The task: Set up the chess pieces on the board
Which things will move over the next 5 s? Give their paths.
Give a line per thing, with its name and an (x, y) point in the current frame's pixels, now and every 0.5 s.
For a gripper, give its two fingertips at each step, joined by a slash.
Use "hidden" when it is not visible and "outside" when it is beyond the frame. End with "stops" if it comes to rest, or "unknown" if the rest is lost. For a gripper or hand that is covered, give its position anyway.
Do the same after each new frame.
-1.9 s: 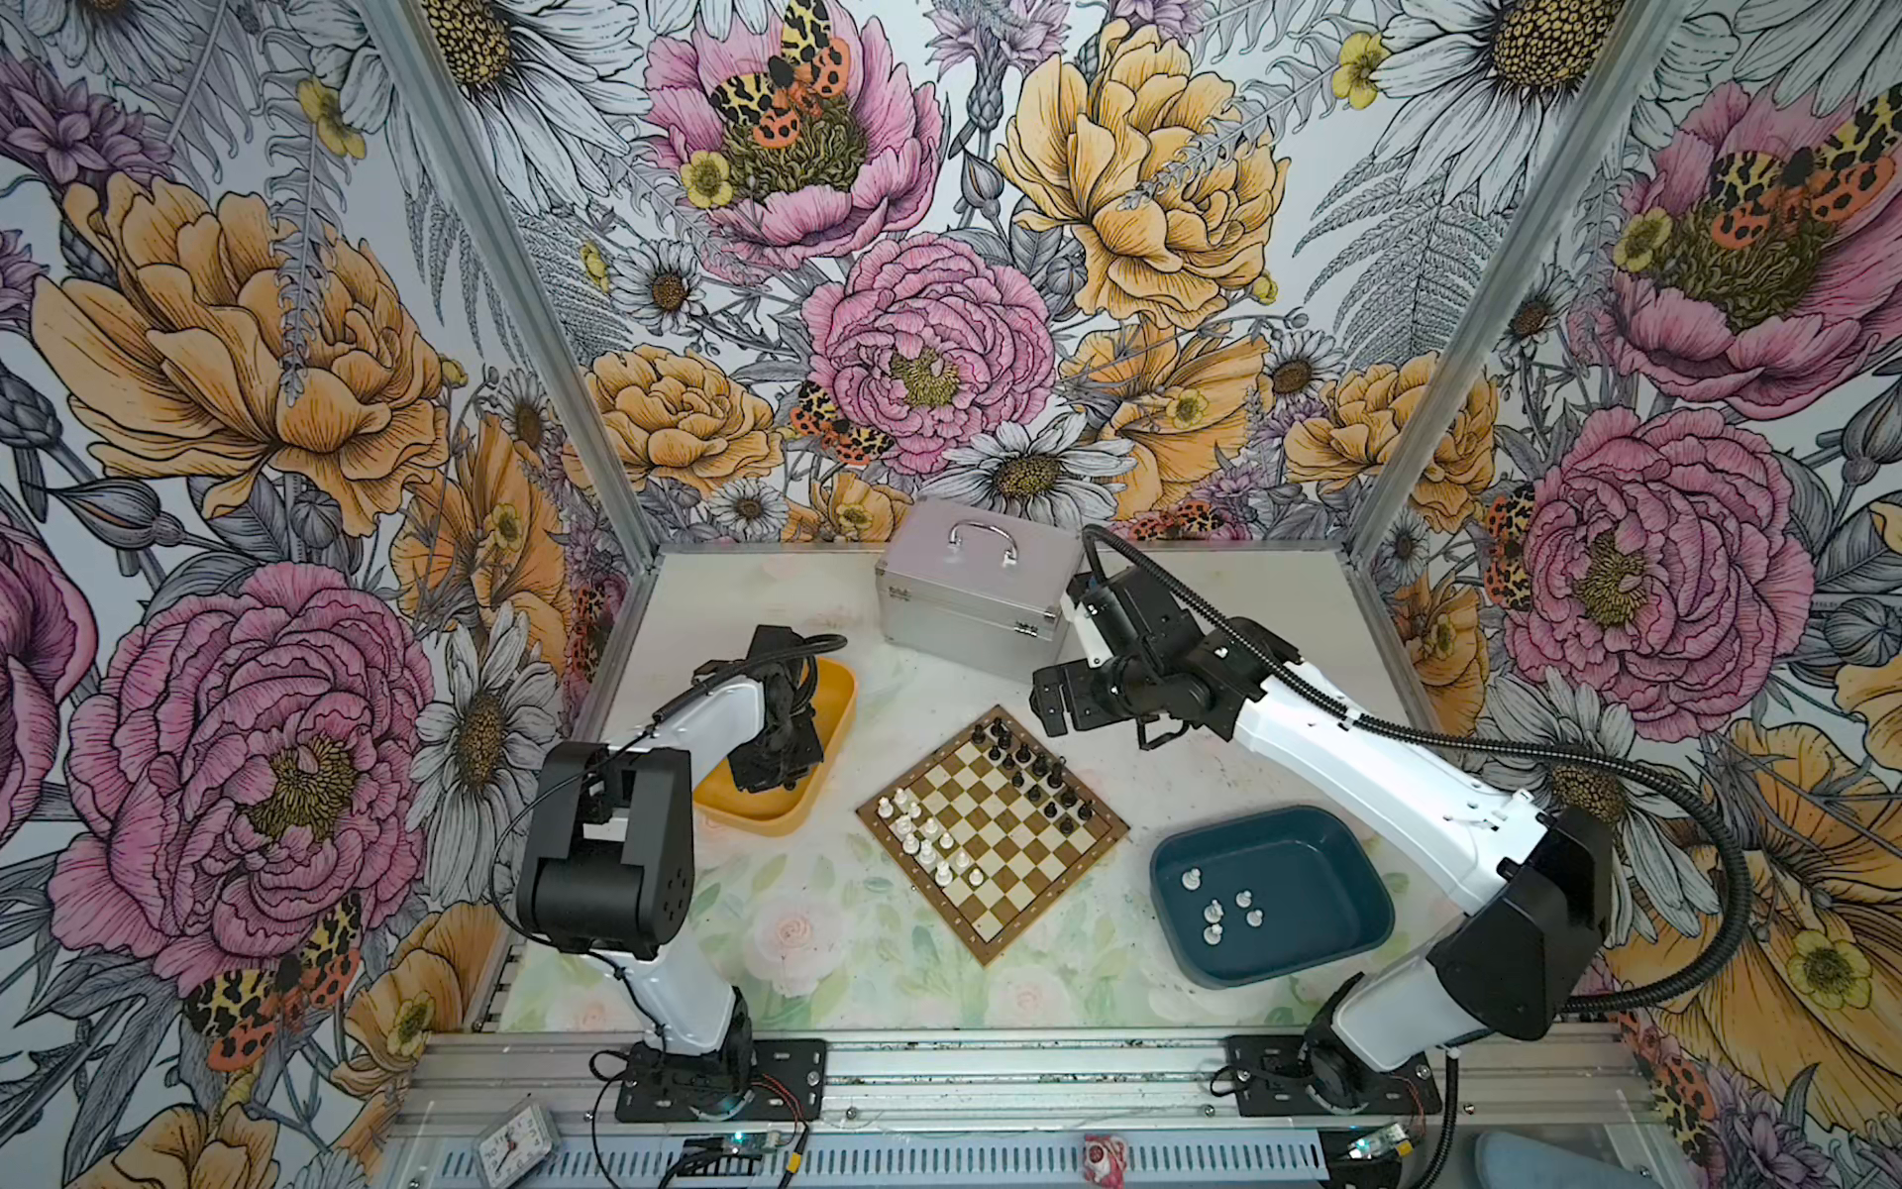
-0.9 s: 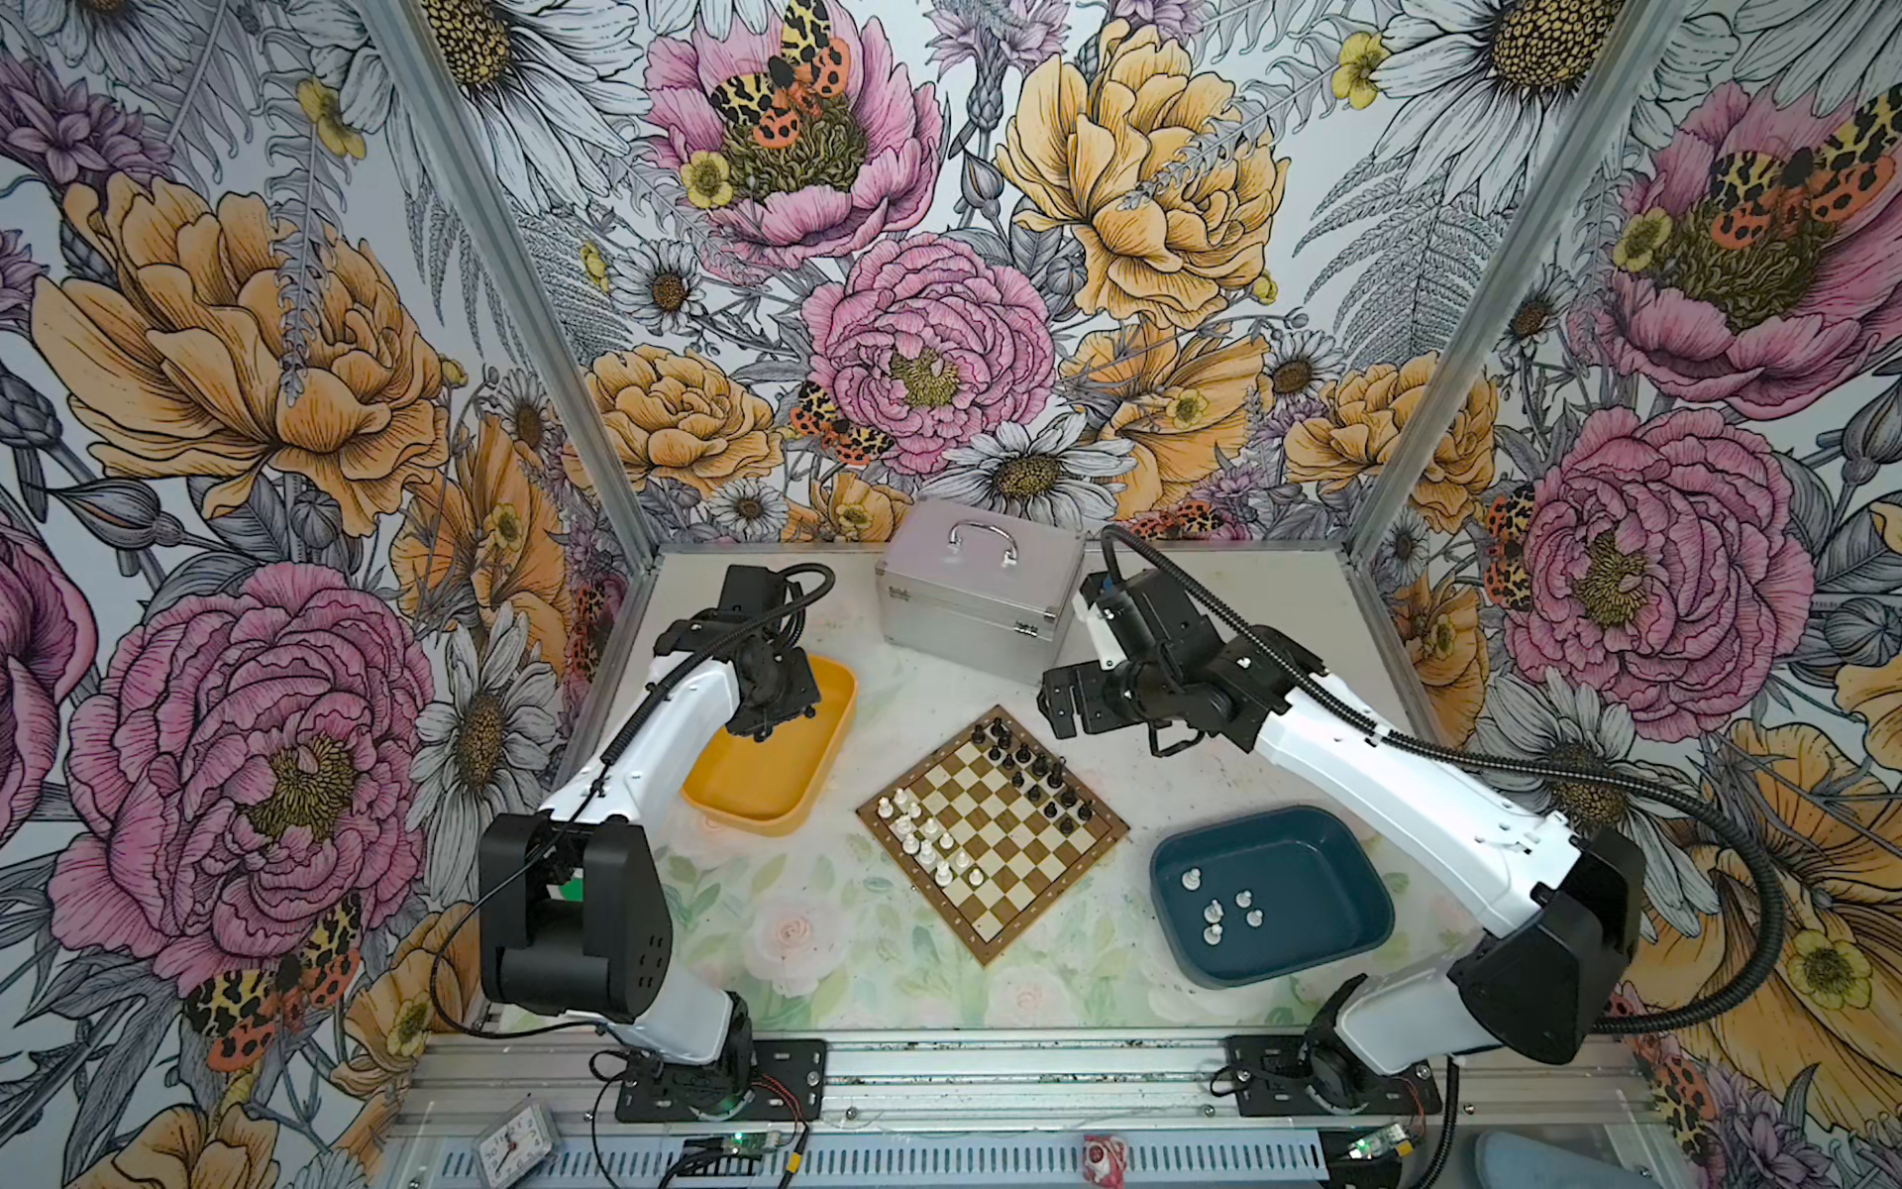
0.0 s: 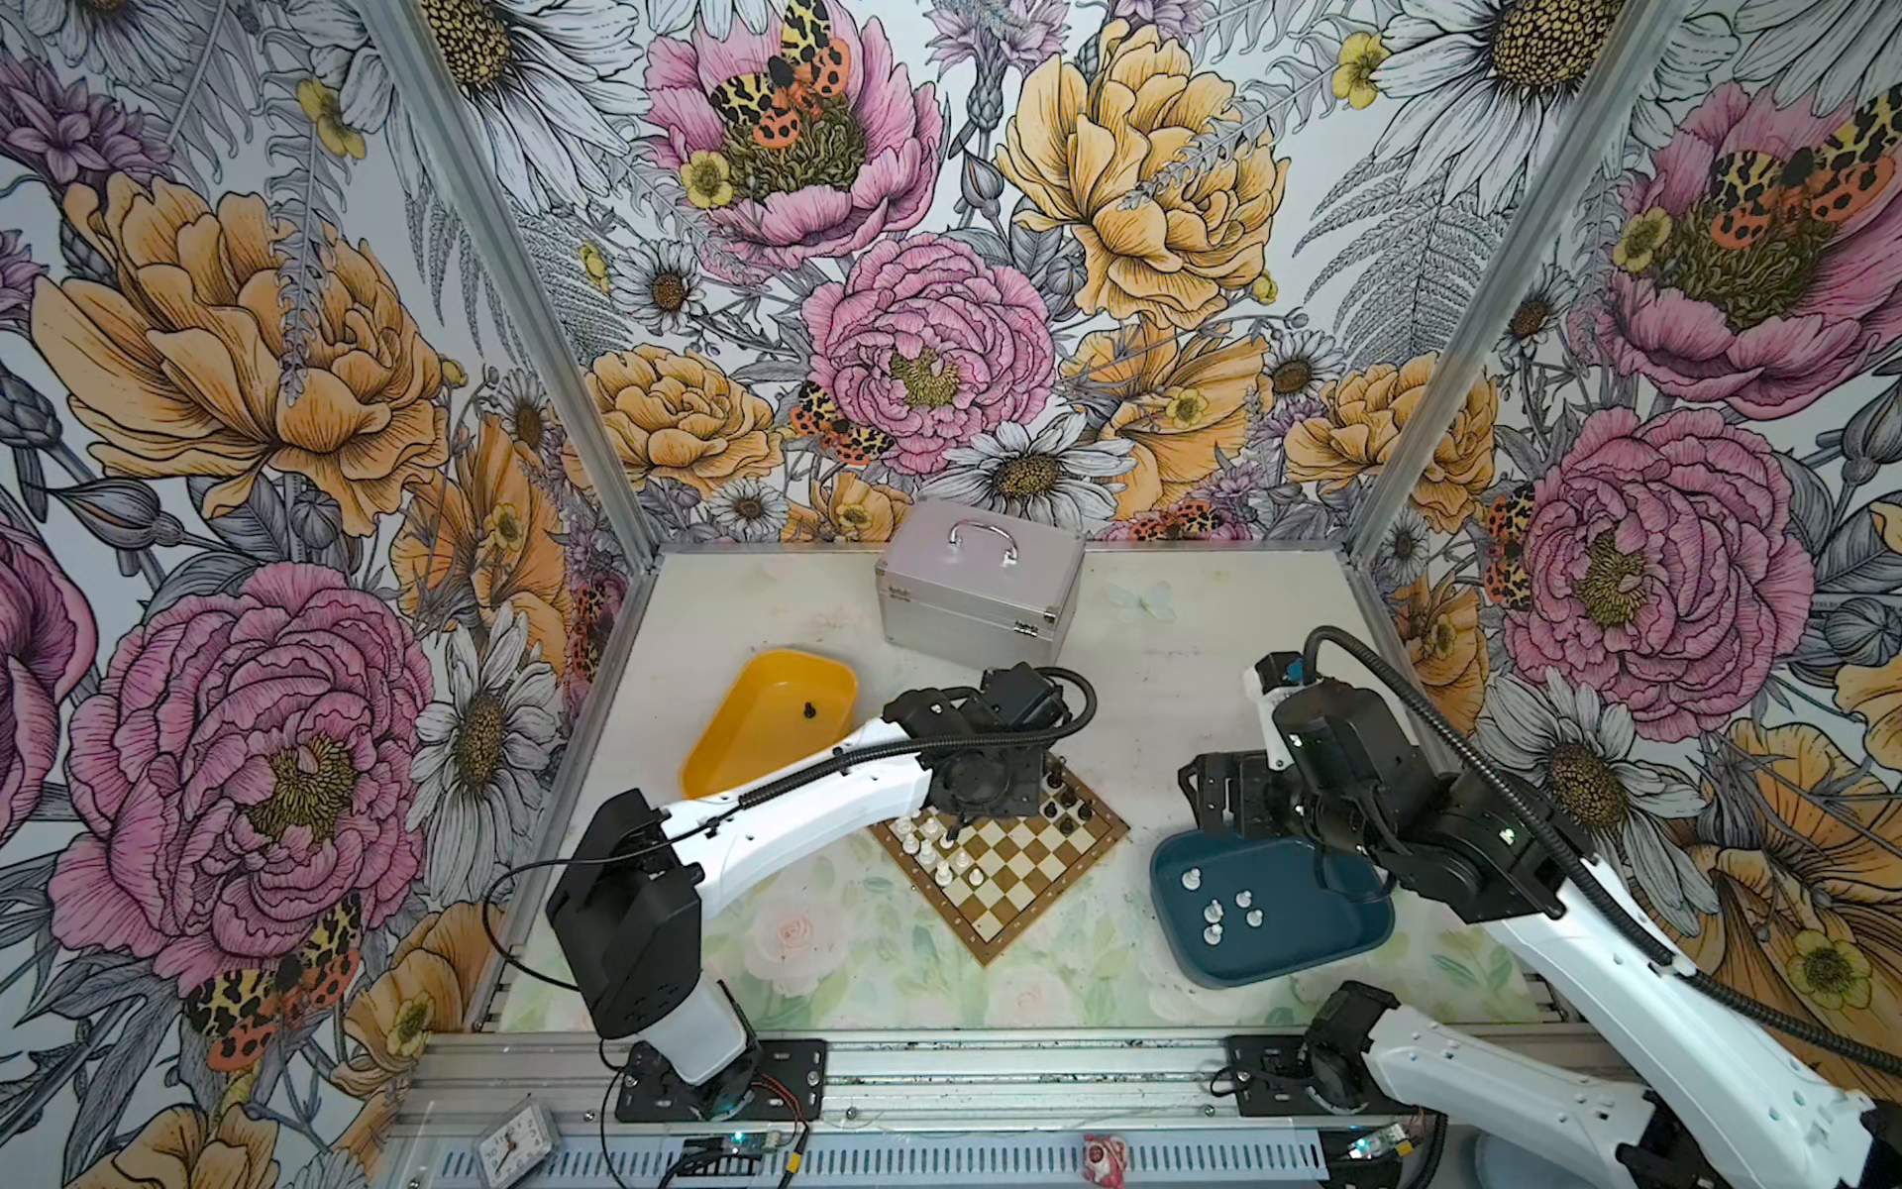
black chess pawn: hidden (1043, 856) (1061, 853) hidden hidden hidden (1067, 823) stops
left gripper: (954, 823)/(969, 826) (1037, 853)/(1052, 859) (1057, 847)/(1072, 853) (1062, 830)/(1077, 836) (1057, 820)/(1074, 826) (1042, 804)/(1063, 809) (992, 766)/(1012, 767) (901, 729)/(919, 727) (935, 731)/(956, 731) (963, 731)/(984, 731) (969, 731)/(990, 731)
right gripper: (1319, 874)/(1328, 886) (1388, 939)/(1400, 951) (1401, 955)/(1413, 967) (1406, 960)/(1418, 972) (1406, 960)/(1418, 972) (1404, 957)/(1415, 969) (1376, 930)/(1387, 942) (1282, 847)/(1291, 859) (1257, 826)/(1266, 838) stops

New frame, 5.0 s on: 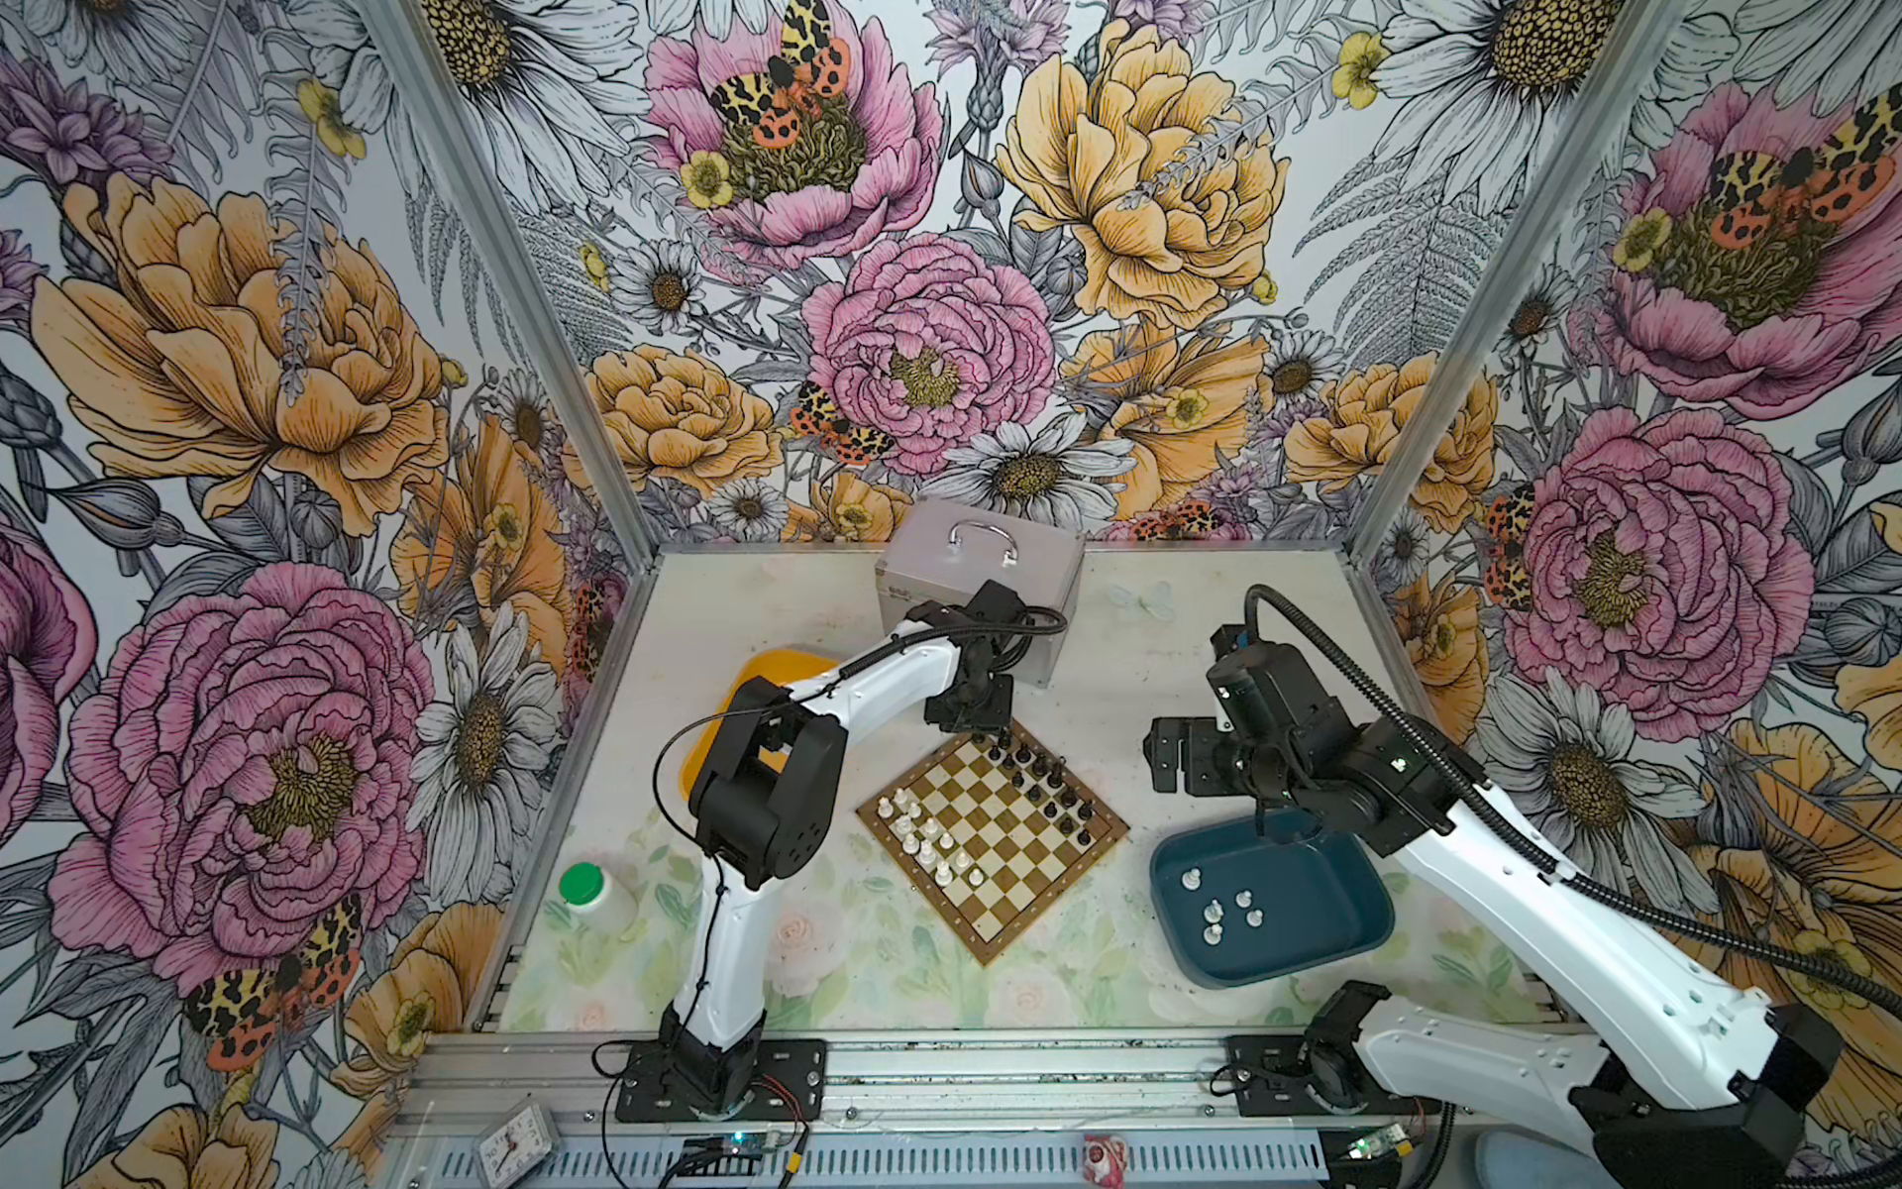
black chess pawn: (981, 734) (981, 734) (981, 734) (981, 732) (987, 719) hidden (1084, 819) (1087, 835) stops
left gripper: (969, 731)/(990, 731) (969, 731)/(989, 731) (972, 731)/(987, 731) (973, 729)/(988, 729) (982, 717)/(997, 717) (1031, 753)/(1046, 757) (1078, 813)/(1093, 819) (1081, 829)/(1096, 835) stops
right gripper: (1257, 823)/(1266, 835) (1261, 820)/(1270, 832) (1264, 821)/(1273, 833) (1271, 825)/(1280, 836) (1288, 840)/(1297, 852) (1344, 901)/(1355, 913) (1392, 953)/(1404, 965) (1410, 972)/(1422, 984) stops

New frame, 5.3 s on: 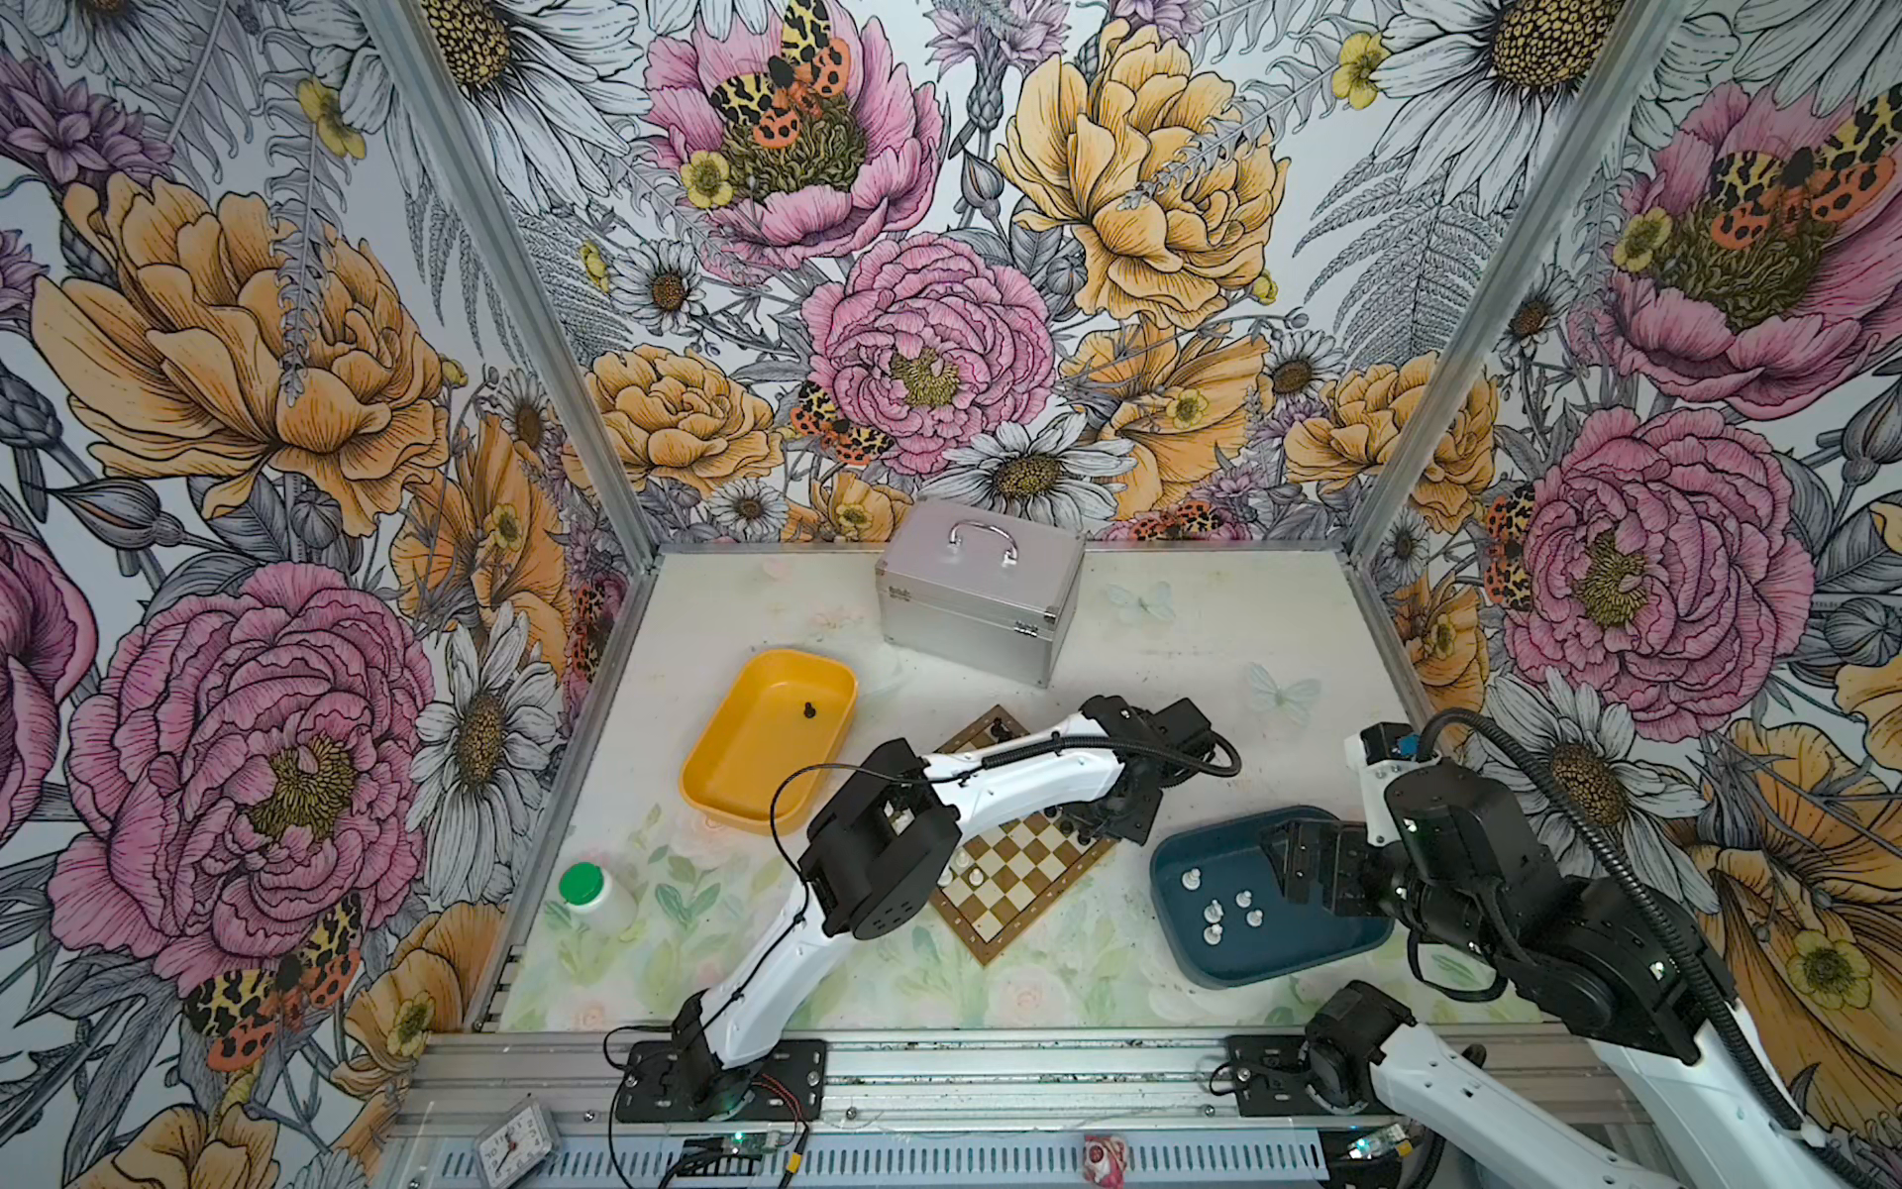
black chess pawn: (808, 707) (808, 707) (808, 707) (808, 707) (808, 707) (808, 707) (808, 707) (808, 707) (826, 690) hidden (972, 734)
left gripper: (1079, 829)/(1094, 835) (1076, 829)/(1097, 835) (1049, 776)/(1067, 782) (829, 707)/(847, 704) (811, 709)/(830, 706) (797, 710)/(817, 707) (800, 707)/(817, 704) (802, 707)/(817, 704) (820, 690)/(835, 687) (884, 693)/(899, 692) (946, 719)/(961, 719)
right gripper: (1409, 969)/(1421, 981) (1409, 969)/(1421, 981) (1397, 948)/(1409, 960) (1275, 820)/(1284, 832) (1153, 748)/(1162, 760) (1057, 687)/(1066, 699) (1067, 675)/(1076, 687) (1071, 673)/(1080, 685) (1085, 686)/(1094, 698) (1149, 735)/(1158, 747) (1217, 787)/(1226, 799)

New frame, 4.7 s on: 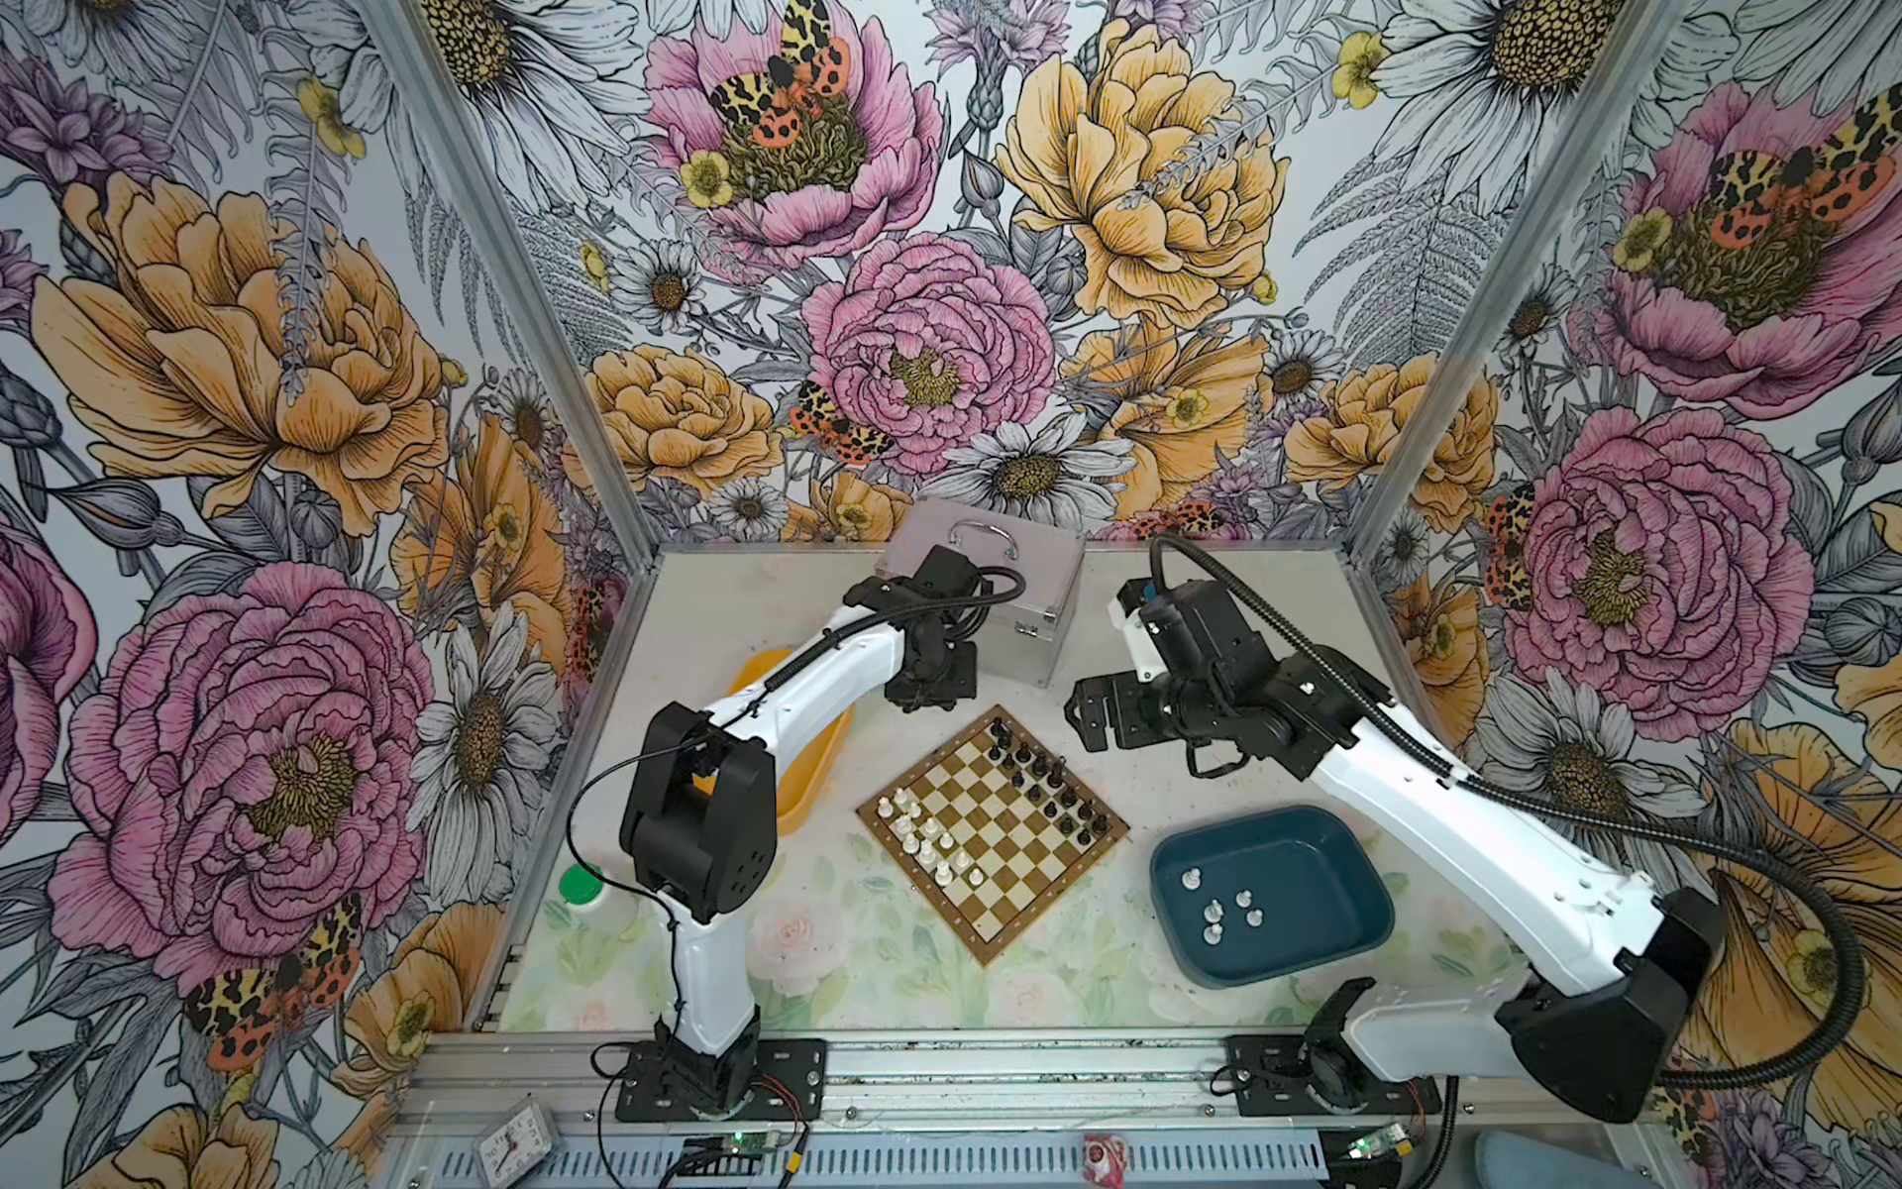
left gripper: (921, 702)/(936, 702) (963, 731)/(978, 731) (969, 731)/(984, 731) (972, 731)/(990, 731) (964, 724)/(985, 724) (948, 722)/(969, 722) (929, 739)/(948, 735) (901, 755)/(917, 748) (866, 770)/(879, 760) (832, 785)/(841, 773) (836, 779)/(845, 767)
right gripper: (1189, 764)/(1198, 776) (1236, 803)/(1245, 814) (1238, 803)/(1247, 814) (1242, 803)/(1251, 814) (1244, 804)/(1253, 816) (1248, 809)/(1257, 820) (1240, 864)/(1255, 869) (1225, 884)/(1243, 887) (1207, 882)/(1225, 885) (1189, 880)/(1207, 883) (1184, 877)/(1202, 879)

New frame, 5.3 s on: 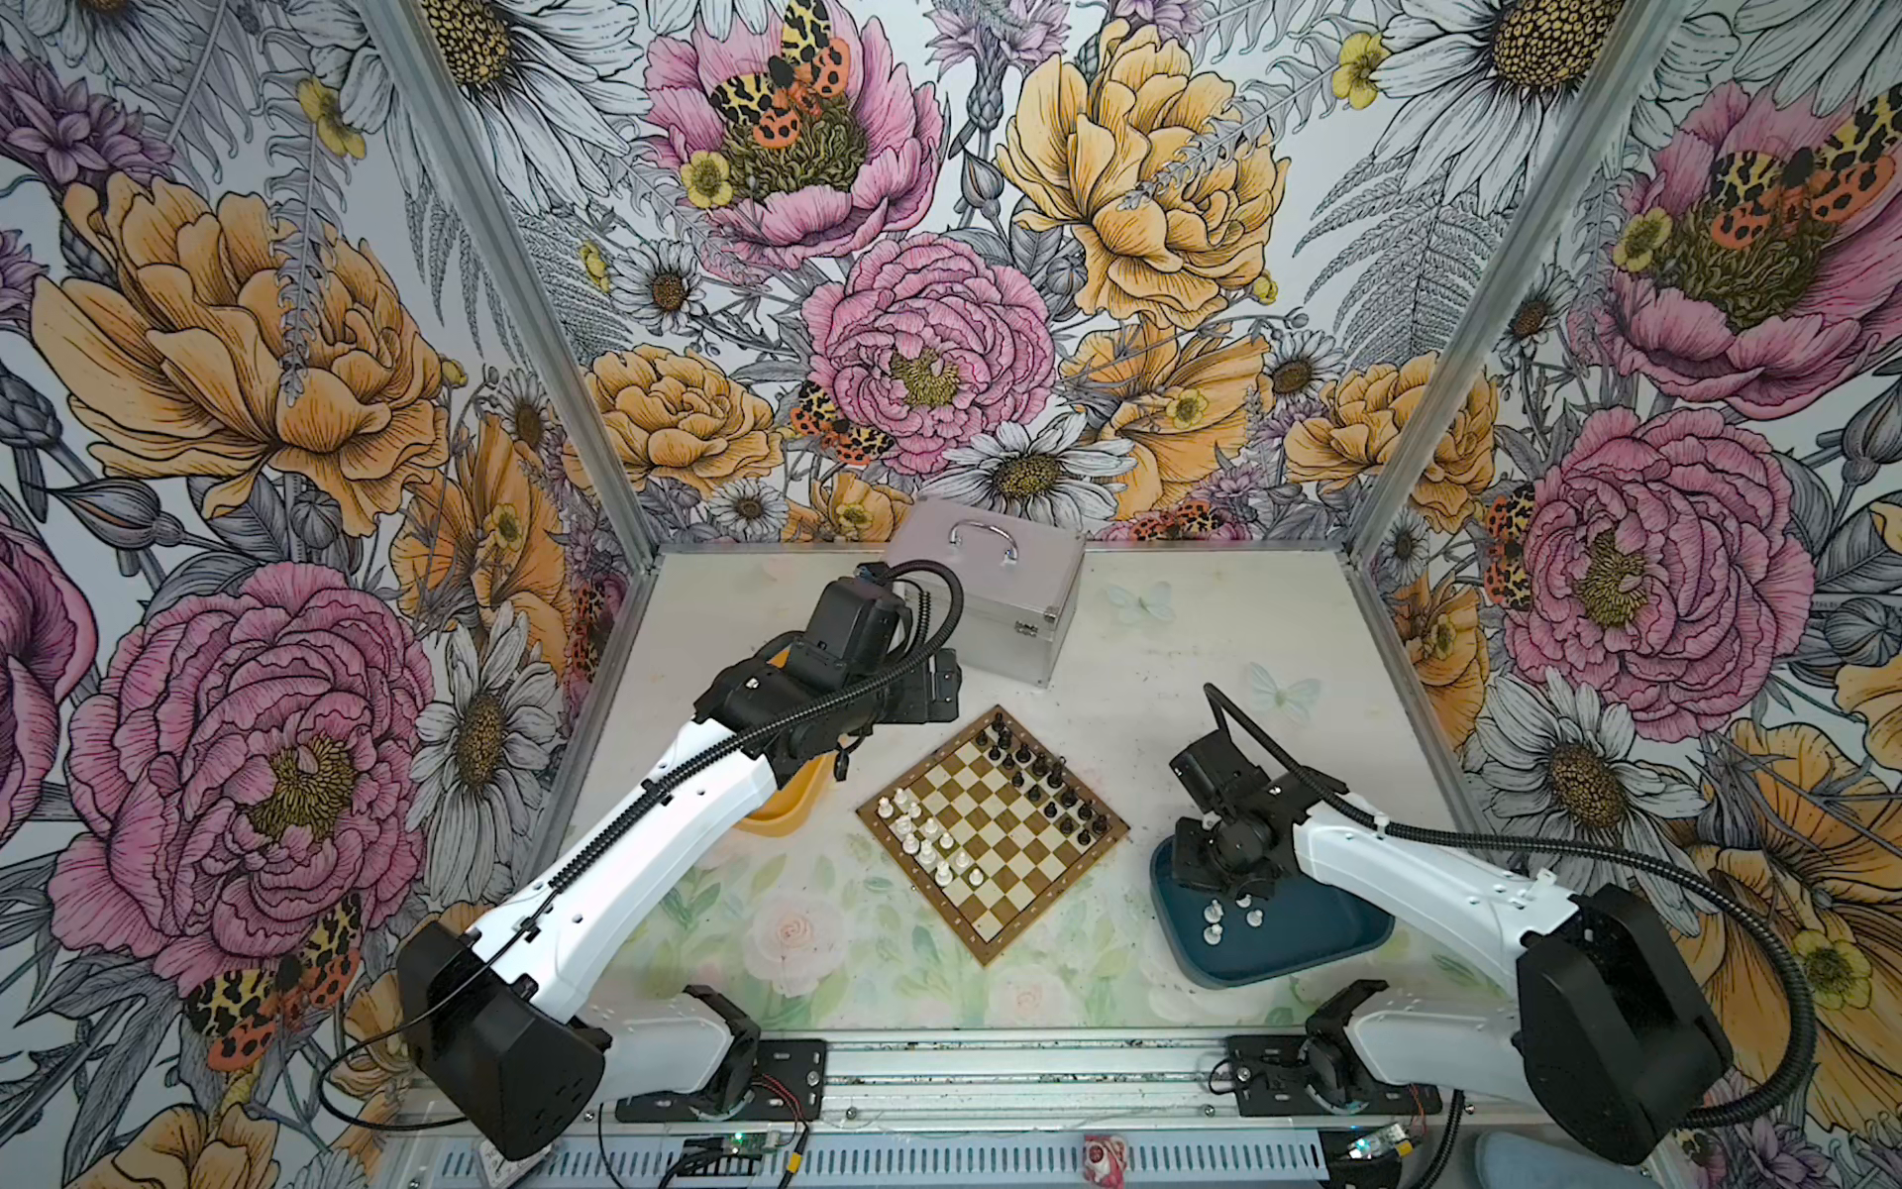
left gripper: (838, 776)/(847, 764) (844, 767)/(853, 755) (838, 780)/(846, 768) (805, 829)/(814, 817) (747, 911)/(758, 899) (703, 962)/(714, 950) (669, 990)/(681, 978) (654, 1005)/(666, 993) (645, 1012)/(657, 1000) stops
right gripper: (1186, 877)/(1201, 877) (1186, 877)/(1201, 877) (1190, 868)/(1205, 868) (1196, 848)/(1211, 848) (1178, 832)/(1193, 831) (1077, 841)/(1091, 835) (960, 853)/(972, 844) (935, 843)/(947, 834) (927, 837)/(939, 828) stops

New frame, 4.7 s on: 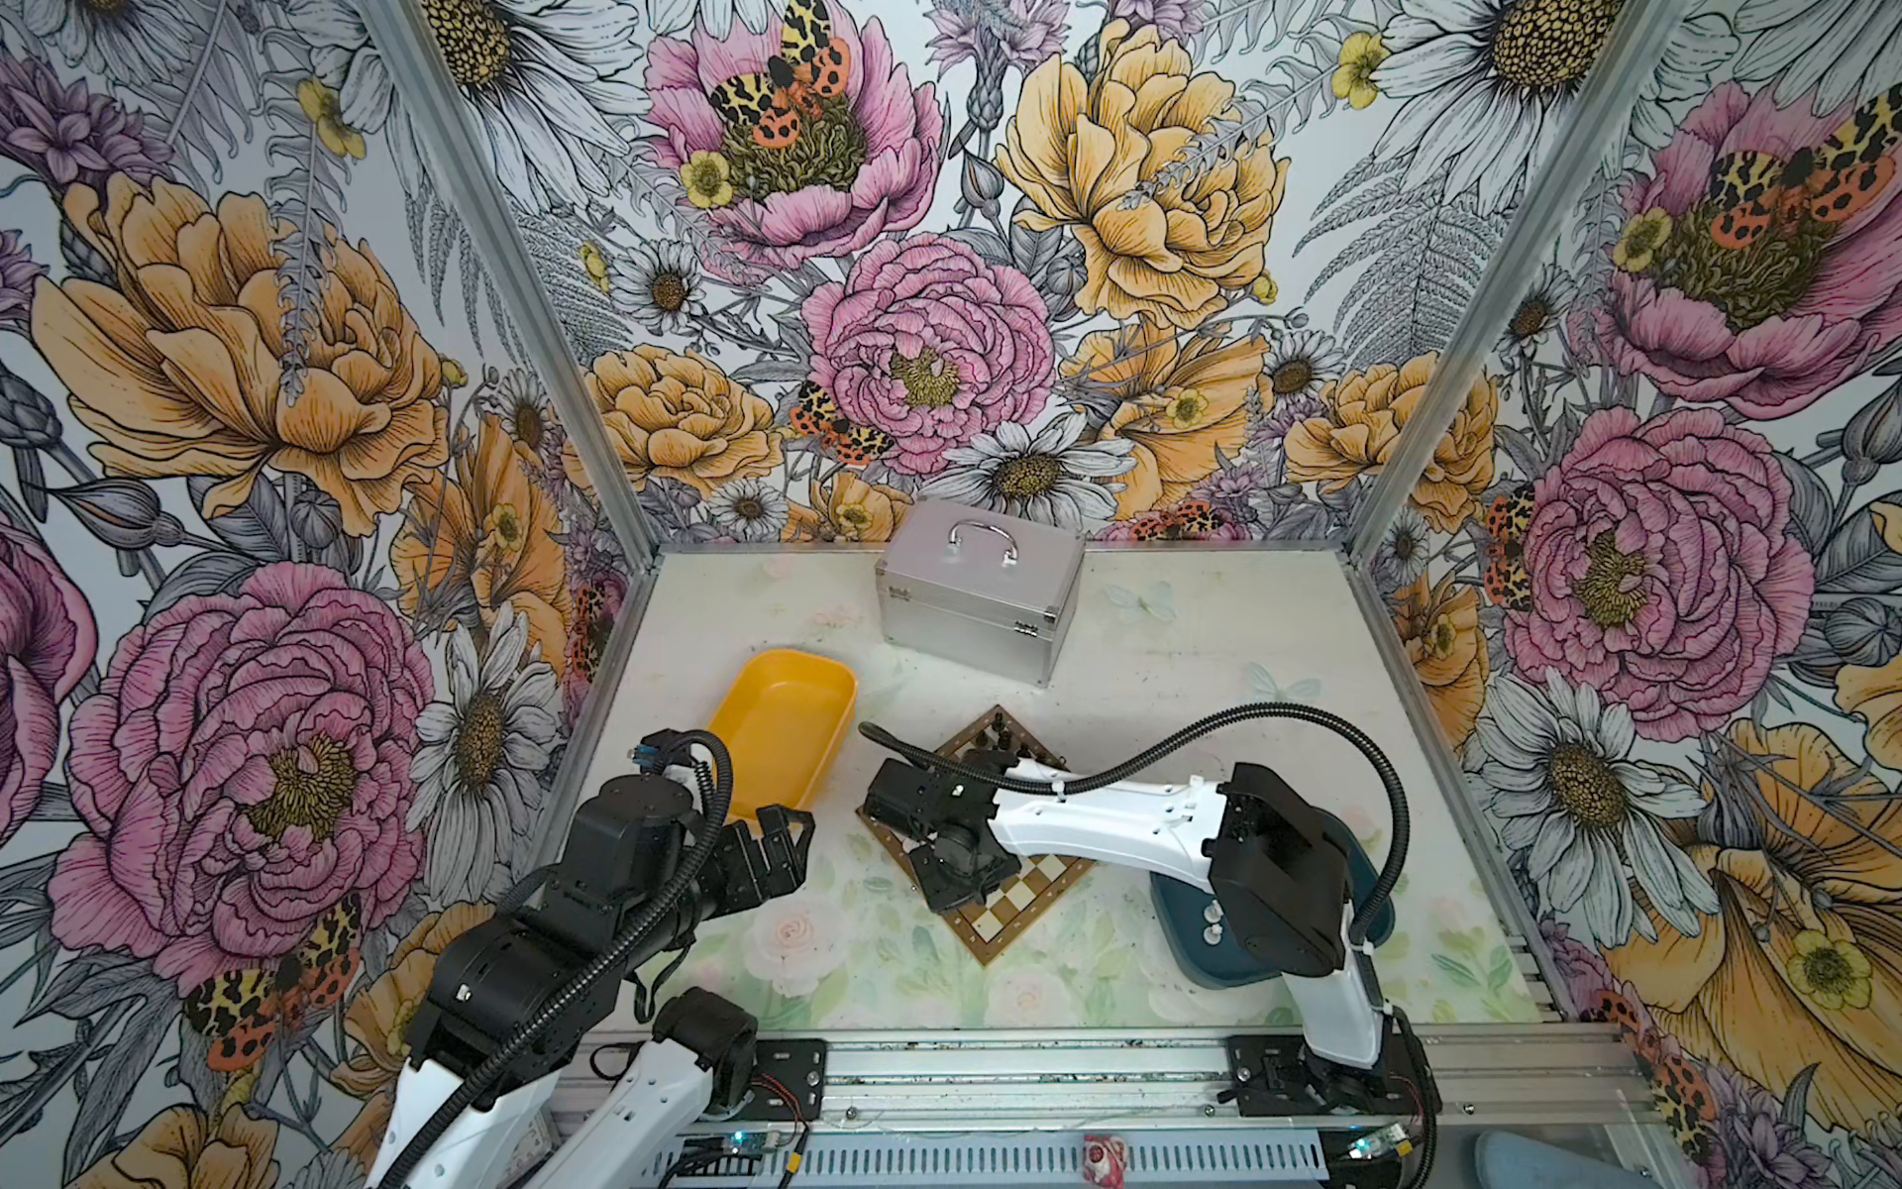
left gripper: (639, 1017)/(651, 1005) (641, 1011)/(653, 999) (644, 1001)/(655, 989) (650, 985)/(662, 973) (665, 939)/(674, 928) (680, 920)/(689, 908) (743, 873)/(755, 861) (812, 838)/(824, 826) (823, 828)/(835, 816) stops
right gripper: (924, 832)/(936, 823) (922, 834)/(938, 823) (928, 834)/(946, 822) (957, 822)/(975, 810) (1021, 779)/(1039, 770) (1164, 817)/(1185, 814) (1229, 894)/(1249, 898) (1230, 918)/(1248, 923) (1211, 909)/(1228, 916) stops

